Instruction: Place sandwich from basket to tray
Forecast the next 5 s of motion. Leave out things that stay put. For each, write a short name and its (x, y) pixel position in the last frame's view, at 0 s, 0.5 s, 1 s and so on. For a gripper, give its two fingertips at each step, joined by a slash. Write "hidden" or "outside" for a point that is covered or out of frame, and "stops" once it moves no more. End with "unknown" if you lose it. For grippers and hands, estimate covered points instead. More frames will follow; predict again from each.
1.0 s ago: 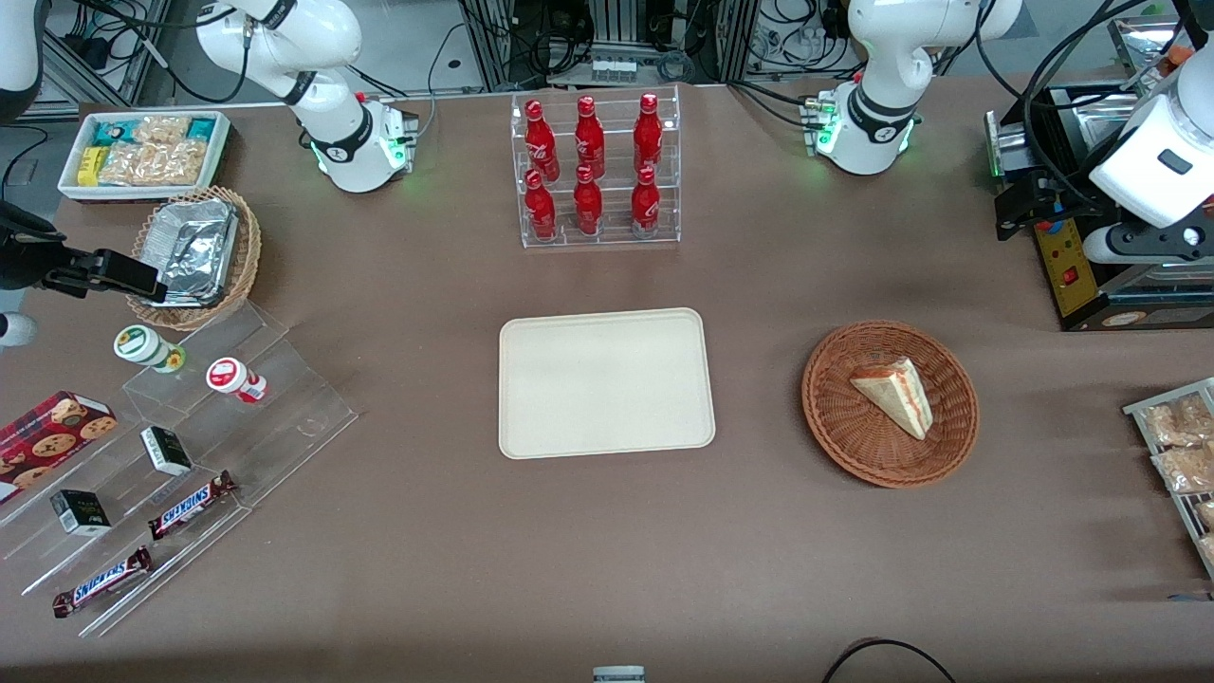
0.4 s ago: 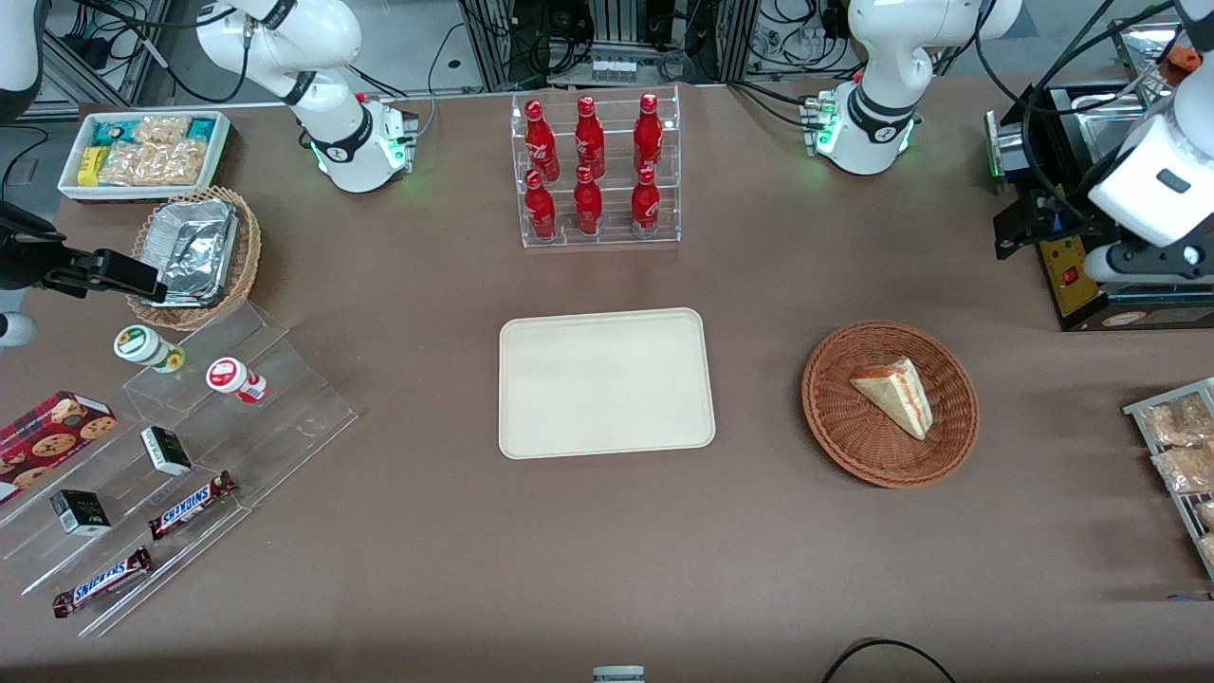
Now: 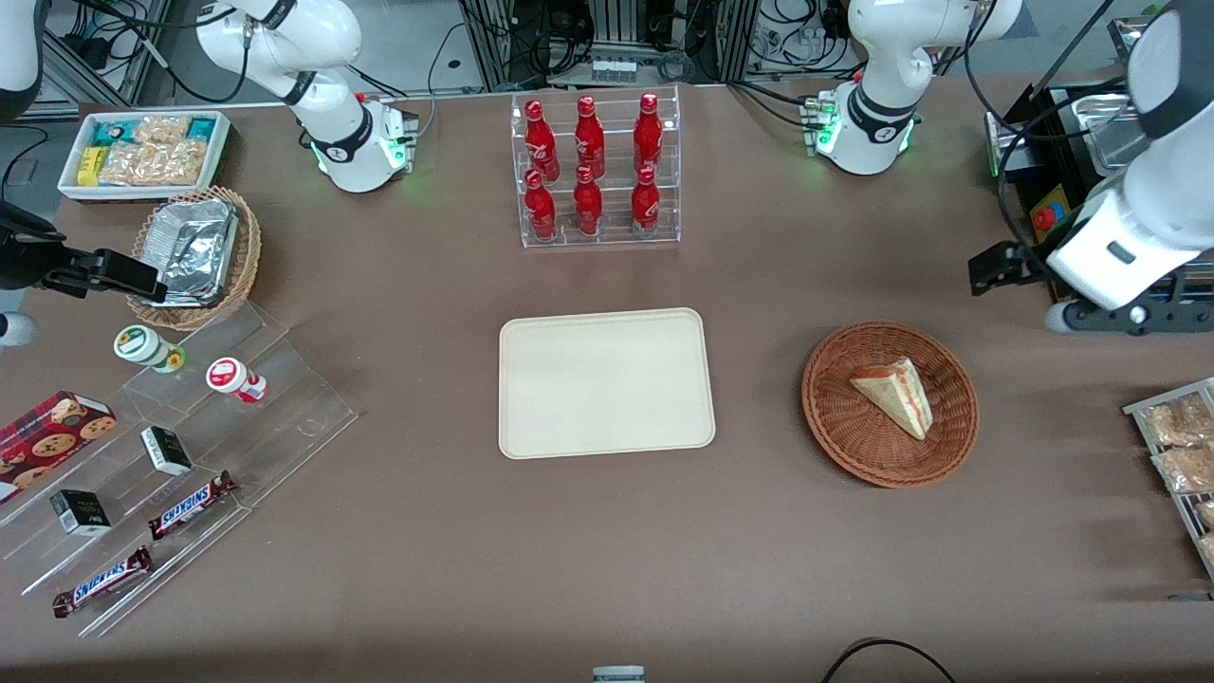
triangular sandwich: (897, 395) (897, 395) (897, 395) (897, 395) (897, 395) (897, 395) (897, 395) (897, 393) (848, 389) (755, 390) (673, 388)
gripper: (976, 289)/(1053, 290) (932, 332)/(1000, 334) (913, 347)/(976, 346) (894, 376)/(948, 361) (893, 392)/(932, 360) (885, 393)/(922, 361) (885, 394)/(911, 370) (894, 386)/(905, 376) (857, 370)/(865, 366) (754, 366)/(763, 366) (669, 372)/(677, 372)

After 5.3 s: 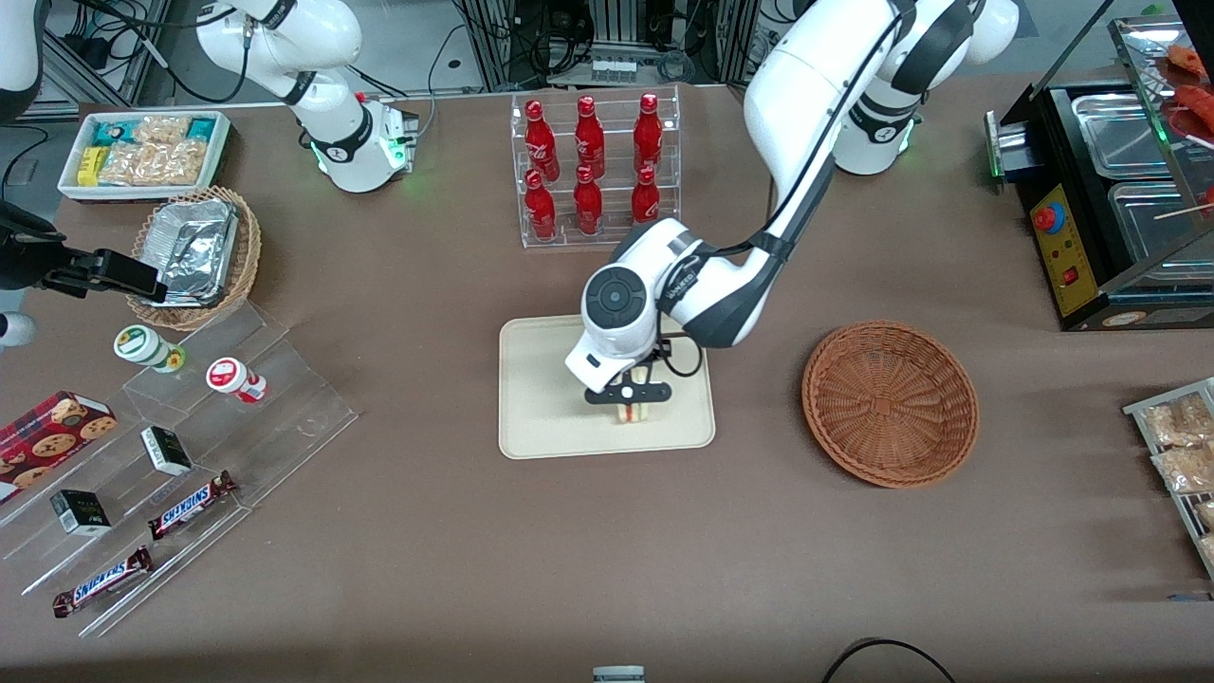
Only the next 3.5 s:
triangular sandwich: (628, 385) (608, 381) stops
gripper: (629, 363)/(637, 362) (605, 358)/(613, 358) (592, 356)/(606, 354) (573, 364)/(622, 359) (597, 363)/(655, 356) (695, 388)/(758, 380) (813, 368)/(880, 366) (910, 320)/(983, 324)

